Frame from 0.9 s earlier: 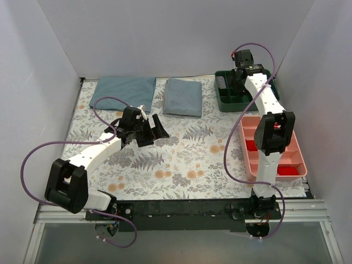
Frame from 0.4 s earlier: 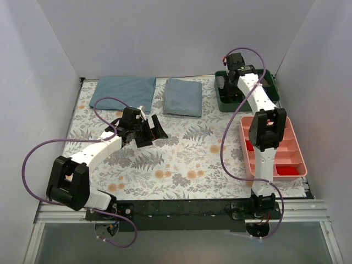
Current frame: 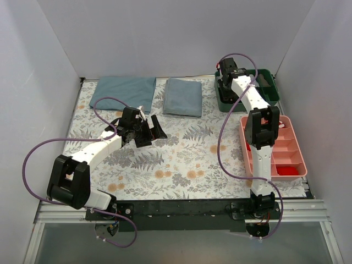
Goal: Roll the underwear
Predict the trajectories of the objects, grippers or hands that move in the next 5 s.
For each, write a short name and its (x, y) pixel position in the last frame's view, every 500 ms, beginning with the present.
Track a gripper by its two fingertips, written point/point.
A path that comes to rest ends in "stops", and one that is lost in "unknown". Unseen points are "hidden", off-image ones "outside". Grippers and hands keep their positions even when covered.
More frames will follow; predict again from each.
robot's right gripper: (228, 100)/(233, 98) (224, 101)/(229, 99) (223, 102)/(228, 101) (224, 102)/(228, 101) (224, 106)/(228, 105) (223, 105)/(229, 104) (221, 100)/(232, 98) (234, 90)/(234, 90) (234, 93)/(234, 93) (233, 94)/(233, 94) (228, 98)/(228, 98)

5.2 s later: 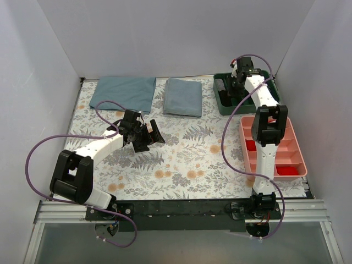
green divided organizer tray: (246, 92) (246, 92) (246, 92) (246, 92) (246, 92) (246, 92) (246, 92) (241, 93) (235, 94) stops
rolled black underwear: (225, 98) (225, 98) (225, 98) (225, 98) (225, 99) (225, 99) (224, 99) (218, 99) (211, 100) stops
robot's left gripper: (149, 149)/(164, 141) (149, 149)/(164, 142) (149, 149)/(164, 142) (149, 149)/(164, 142) (148, 149)/(164, 142) (148, 149)/(164, 141) (148, 150)/(163, 142) (148, 151)/(163, 143) (147, 151)/(163, 143) (147, 150)/(163, 142) (146, 135)/(161, 129)
robot's right gripper: (227, 98)/(227, 98) (227, 99)/(227, 99) (228, 86)/(228, 86) (220, 95)/(220, 95) (218, 94)/(219, 94) (222, 92)/(223, 92) (220, 103)/(220, 103) (211, 102)/(211, 102) (206, 106)/(207, 106) (209, 102)/(213, 101) (211, 110)/(228, 106)

